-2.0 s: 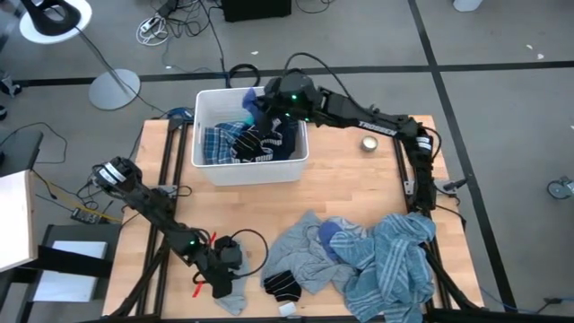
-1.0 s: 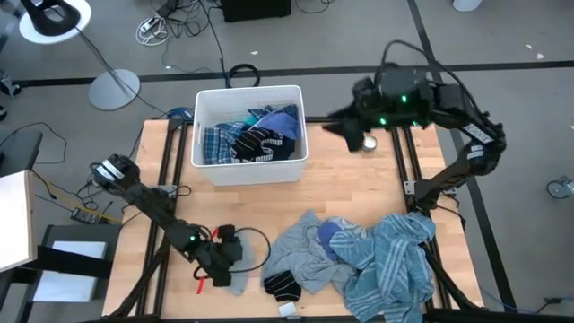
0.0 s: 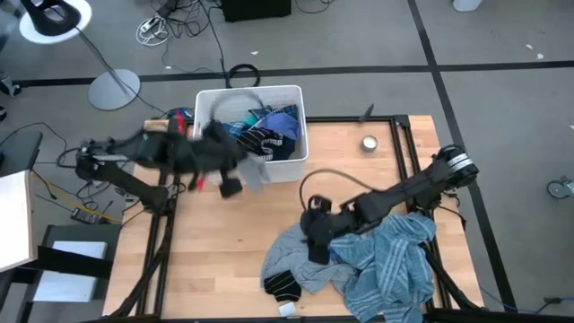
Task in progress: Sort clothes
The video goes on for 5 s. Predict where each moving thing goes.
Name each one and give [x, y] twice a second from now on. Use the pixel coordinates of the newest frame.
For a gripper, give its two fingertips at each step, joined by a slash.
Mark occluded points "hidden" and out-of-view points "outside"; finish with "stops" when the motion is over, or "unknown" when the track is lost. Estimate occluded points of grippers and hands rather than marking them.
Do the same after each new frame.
grey sock: [253, 170] [243, 129] [240, 128] [230, 136] stops
black striped sock: [283, 289] [283, 289] [283, 289] [284, 287] [285, 254] [276, 169] [261, 122] [263, 115] [266, 110] stops
grey shirt: [307, 256] [307, 256] [307, 256] [307, 256] [307, 256] [307, 256] [307, 256] [307, 256] [307, 256] [304, 253] [295, 243]
grey sock with white tag: hidden [345, 230] [345, 230] [345, 230] [345, 230] [345, 230] [345, 230] [345, 230] [345, 230] [340, 230] [324, 231]
robot's left gripper: [249, 158]/[249, 158] [236, 112]/[236, 112] [230, 113]/[232, 117] [224, 123]/[228, 130] [212, 152]/[214, 159] [234, 192]/[235, 199] [251, 217]/[252, 224] [268, 232]/[268, 239] [292, 235]/[292, 242] [306, 252]/[306, 259] [285, 242]/[285, 242]
robot's right gripper: [301, 243]/[303, 228] [288, 277]/[285, 262] [284, 289]/[281, 275] [284, 279]/[284, 275] [294, 250]/[294, 250] [291, 166]/[291, 166] [264, 109]/[265, 107] [272, 116]/[280, 104] [342, 134]/[349, 118] [368, 156]/[373, 143] [366, 179]/[370, 165]

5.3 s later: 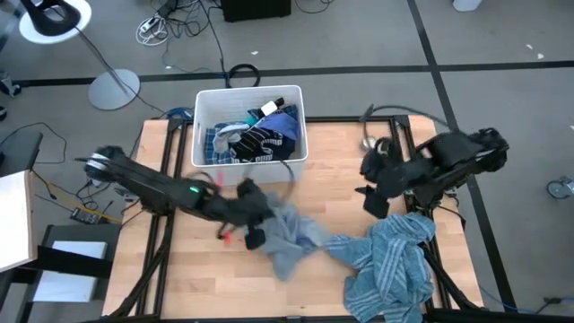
grey shirt: [290, 237] [262, 185] [235, 133] [215, 96] [220, 116] [226, 137] [231, 145] [237, 144] [243, 144] stops
blue sock: hidden hidden hidden [266, 210] [266, 210] [266, 210] [267, 210] [267, 211] [267, 212] [267, 211] [282, 217]
grey sock with white tag: [314, 231] [292, 221] [270, 210] [252, 202] [252, 202] [252, 202] [252, 202] [253, 203] [253, 204] [253, 205] [269, 220]
robot's left gripper: [276, 216]/[276, 216] [275, 168]/[275, 168] [231, 50]/[231, 50] [198, 3]/[198, 3] [241, 102]/[241, 102] [245, 136]/[251, 139] [248, 143]/[255, 146] [239, 120]/[245, 126] [228, 148]/[230, 158] [237, 182]/[240, 191] [240, 185]/[242, 195]
robot's right gripper: [357, 190]/[362, 174] [331, 210]/[335, 196] [314, 222]/[318, 209] [313, 220]/[317, 207] [310, 217]/[314, 204] [309, 217]/[314, 205] [309, 218]/[314, 206] [293, 231]/[297, 219] [274, 241]/[276, 228] [269, 228]/[272, 219] [290, 220]/[290, 220]

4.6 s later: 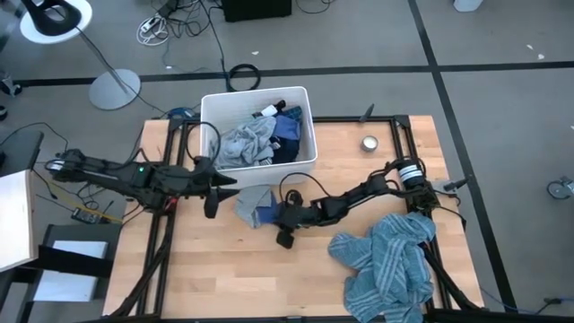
blue sock: [267, 211] [285, 218] [293, 189] [294, 149] [285, 123] [285, 135] [296, 140] [304, 144] stops
grey sock with white tag: [253, 205] [273, 223] [278, 226] [281, 227] [281, 227] [283, 227] [285, 231] [290, 229] [306, 209] [281, 151] [267, 134]
light blue striped garment: [386, 267] [386, 267] [386, 267] [386, 267] [386, 267] [386, 267] [386, 267] [386, 267] [386, 267] [381, 272] [367, 273]
robot's left gripper: [238, 184]/[240, 193] [241, 185]/[242, 195] [251, 204]/[250, 214] [272, 224]/[272, 234] [280, 234]/[280, 243] [280, 234]/[281, 243] [279, 242]/[279, 242] [289, 237]/[289, 237] [308, 194]/[308, 194] [289, 111]/[289, 111] [252, 104]/[254, 106]
robot's right gripper: [273, 226]/[274, 222] [293, 216]/[293, 215] [305, 194]/[305, 193] [307, 133]/[307, 132] [284, 104]/[285, 103] [286, 116]/[293, 106] [348, 132]/[353, 120] [393, 169]/[397, 160] [392, 228]/[401, 219] [384, 266]/[393, 257] [364, 278]/[372, 269]

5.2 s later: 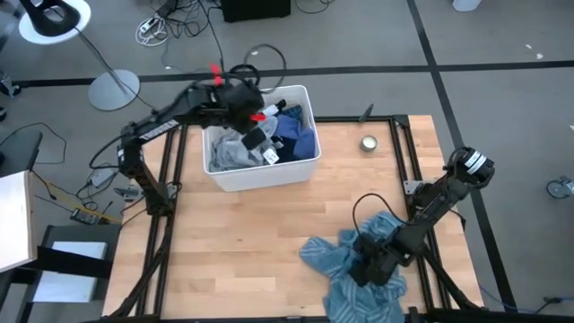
white plastic bin: [261, 137] [261, 137] [261, 137] [261, 137] [261, 137] [261, 137] [261, 137] [262, 141] [258, 152] [256, 157] [261, 158]
grey shirt: [245, 144] [245, 144] [245, 144] [245, 144] [245, 144] [245, 144] [245, 146] [245, 153] [241, 165] [239, 170] [243, 172]
blue sock: [304, 144] [304, 144] [304, 144] hidden hidden [304, 144] [304, 144] [305, 149] [302, 160] [300, 164] [305, 168]
light blue striped garment: [360, 272] [348, 259] [342, 225] [299, 149] [249, 99] [235, 93] [255, 126] [256, 132] [250, 144] [247, 149] [254, 151]
robot's left gripper: [250, 114]/[253, 119] [264, 139]/[267, 146] [239, 167]/[241, 173] [241, 202]/[241, 209] [242, 219]/[241, 225] [240, 223]/[238, 229] [240, 223]/[238, 229] [237, 228]/[234, 234] stops
robot's right gripper: [355, 269]/[363, 261] [348, 254]/[349, 253] [350, 209]/[351, 208] [317, 122]/[318, 120] [270, 39]/[271, 38] [264, 78]/[265, 77] [246, 135]/[248, 132] [247, 160]/[256, 153] [232, 167]/[239, 166] [248, 143]/[257, 137] [245, 132]/[256, 126]

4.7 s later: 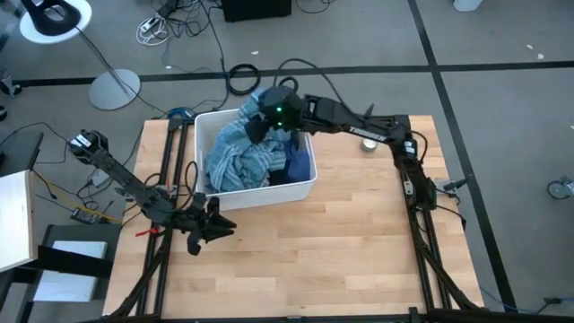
white plastic bin: [256, 157] [265, 159] [274, 161] [281, 162] [281, 162] [281, 162] [287, 160] [291, 157] stops
grey shirt: [239, 170] [245, 173] [252, 176] [257, 178] [257, 178] [257, 178] [263, 174] [267, 172] stops
blue sock: [300, 164] [309, 171] [317, 178] [325, 184] [325, 184] [325, 184] [330, 182] stops
light blue striped garment: [248, 149] [259, 153] [270, 157] [279, 160] [280, 158] [280, 157] [285, 153] [289, 151] stops
robot's left gripper: [237, 226]/[234, 232] [236, 228]/[234, 235] [235, 235]/[231, 242] [236, 231]/[233, 238] [238, 223]/[237, 231] [239, 222]/[238, 230] [247, 202]/[247, 209] [240, 187]/[240, 194] [230, 178]/[230, 185] stops
robot's right gripper: [250, 121]/[261, 113] [248, 153]/[259, 148] [257, 165]/[267, 160] [285, 147]/[295, 139] [302, 134]/[311, 125] [346, 154]/[348, 143] [350, 162]/[351, 150] [353, 172]/[355, 159] [372, 182]/[376, 166] [376, 203]/[376, 190] [367, 217]/[362, 206]

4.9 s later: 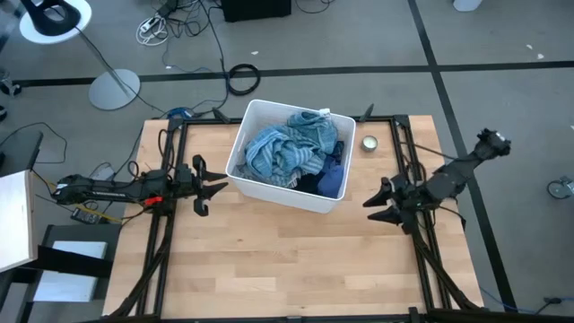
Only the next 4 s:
robot's right gripper: [368, 217]/[364, 205] [363, 208]/[359, 198] [355, 190]/[355, 179] [355, 186]/[356, 174] stops

